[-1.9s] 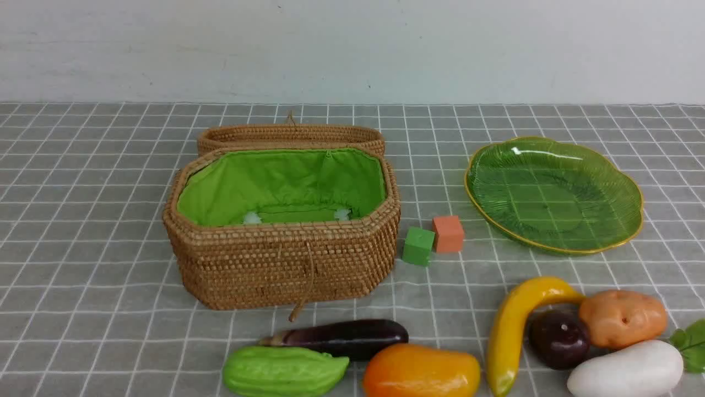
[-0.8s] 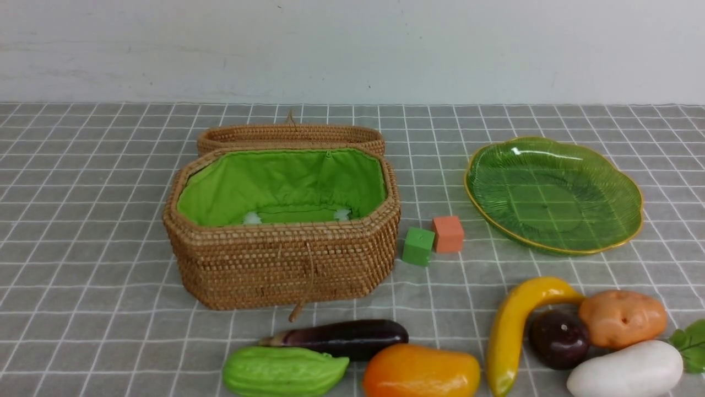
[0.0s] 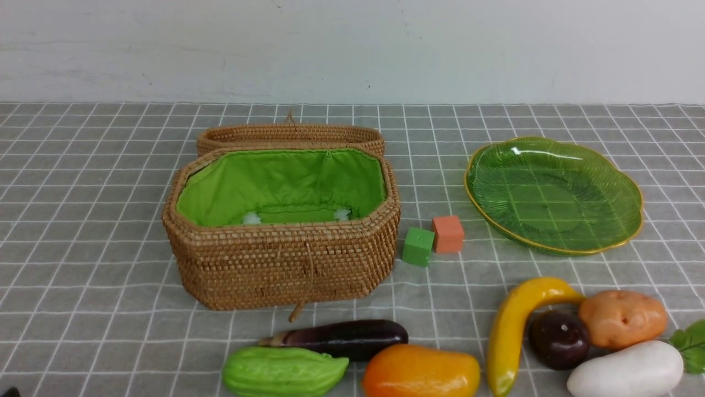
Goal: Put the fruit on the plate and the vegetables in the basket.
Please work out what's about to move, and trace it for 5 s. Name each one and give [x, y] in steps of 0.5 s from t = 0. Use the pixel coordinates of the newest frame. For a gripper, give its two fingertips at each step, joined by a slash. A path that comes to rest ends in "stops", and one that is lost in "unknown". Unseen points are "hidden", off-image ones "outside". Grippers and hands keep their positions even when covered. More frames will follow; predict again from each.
green bitter gourd: [284, 372] [284, 372] [284, 372] [284, 372] [284, 372] [284, 372] [285, 372] [281, 379] [260, 298] [251, 100] [269, 144]
robot's left gripper: outside outside outside outside/[32, 273] [158, 331]/[199, 358] [240, 328]/[264, 387] [250, 347]/[266, 394] [237, 378]/outside [204, 344]/[218, 383] [206, 110]/[232, 139] [232, 154]/[256, 178]

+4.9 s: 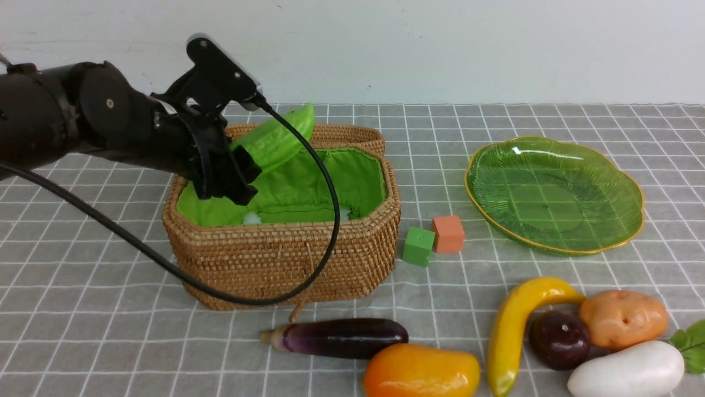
orange mango: [422, 373] [422, 373] [422, 373] [423, 374] [430, 378] [436, 383] [517, 230] [555, 160] [539, 197] [566, 213] [604, 222]
robot's left gripper: [232, 151]/[255, 175] [227, 171]/[264, 210] [393, 260]/[419, 314] [451, 296]/[466, 367] [432, 363]/outside [443, 369]/outside [586, 156]/[632, 193] [546, 147]/[592, 164] [522, 172]/[566, 190] [527, 162]/[572, 182] [643, 166]/[652, 176]

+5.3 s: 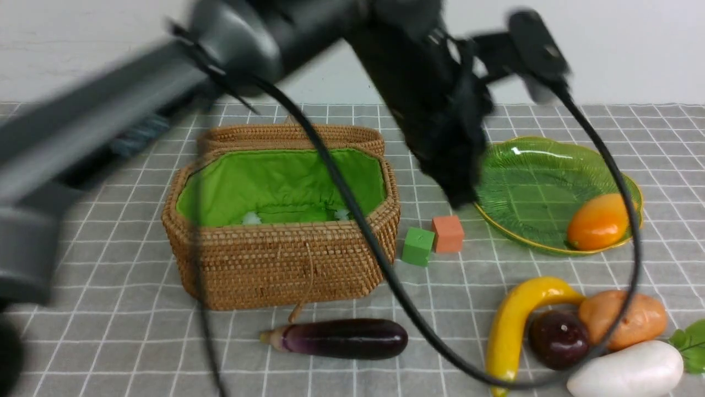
purple eggplant: [337, 339] [337, 339] [341, 334] [341, 326] [329, 328] [313, 297] [297, 244] [284, 202] stops
robot's left gripper: [470, 180]/[470, 180] [285, 236]/[298, 282] [331, 286]/[345, 336] [335, 315]/[343, 344] [319, 326]/[325, 356] [313, 214]/[323, 246] [265, 160]/[282, 184] [259, 146]/[293, 187] [49, 173]/[55, 177] outside outside

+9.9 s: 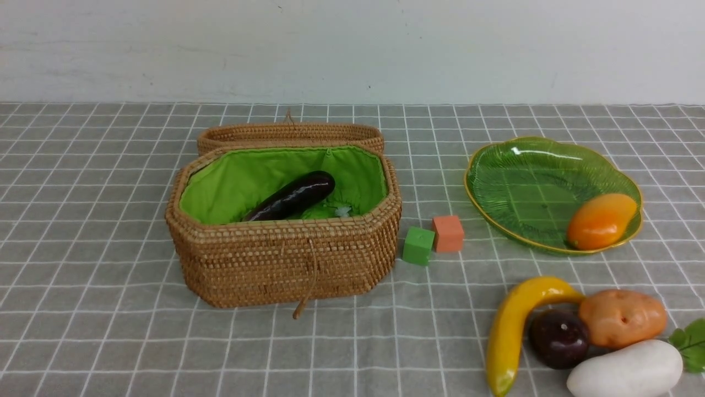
white radish with green leaves: [633, 369] [633, 369] [633, 369] [633, 369] [634, 370] [637, 370] [649, 369] [657, 257] [523, 165] [300, 132] [276, 178]
robot's right gripper: outside outside outside [686, 317]/outside [643, 308]/[696, 353] [630, 330]/[674, 381] [615, 369]/outside [647, 260]/[689, 295] [477, 53]/[506, 74] [278, 132]/[310, 128] [293, 145]/[334, 129]

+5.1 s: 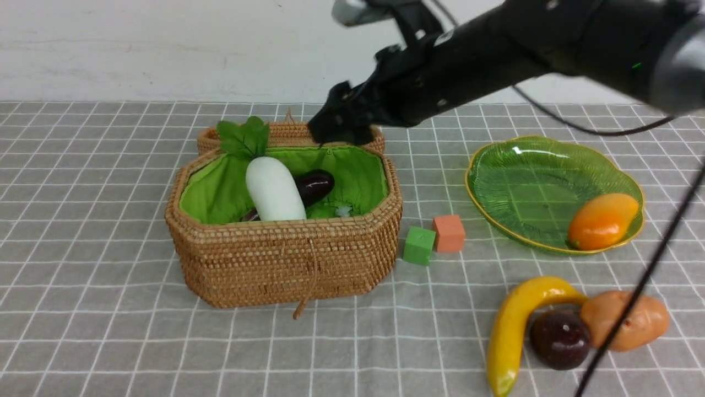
white radish with green leaves: [271, 187] [249, 202] stops
brown potato: [622, 320] [622, 320] [622, 319] [620, 315] [640, 289] [563, 173] [378, 153] [345, 189] [352, 207] stops
dark purple plum: [559, 339] [559, 339] [559, 339] [559, 339] [555, 342] [555, 342] [555, 342] [555, 342] [564, 316] [580, 273] [595, 229]
robot's right gripper: [324, 125]/[366, 109] [609, 210]/[672, 229] [634, 277]/[680, 329] [605, 296]/[639, 341] [627, 266]/[665, 305] [547, 152]/[587, 172] [324, 126]/[362, 132] [346, 139]/[392, 141] [549, 221]/[598, 214] [533, 352]/[578, 344] [560, 288]/[607, 282]

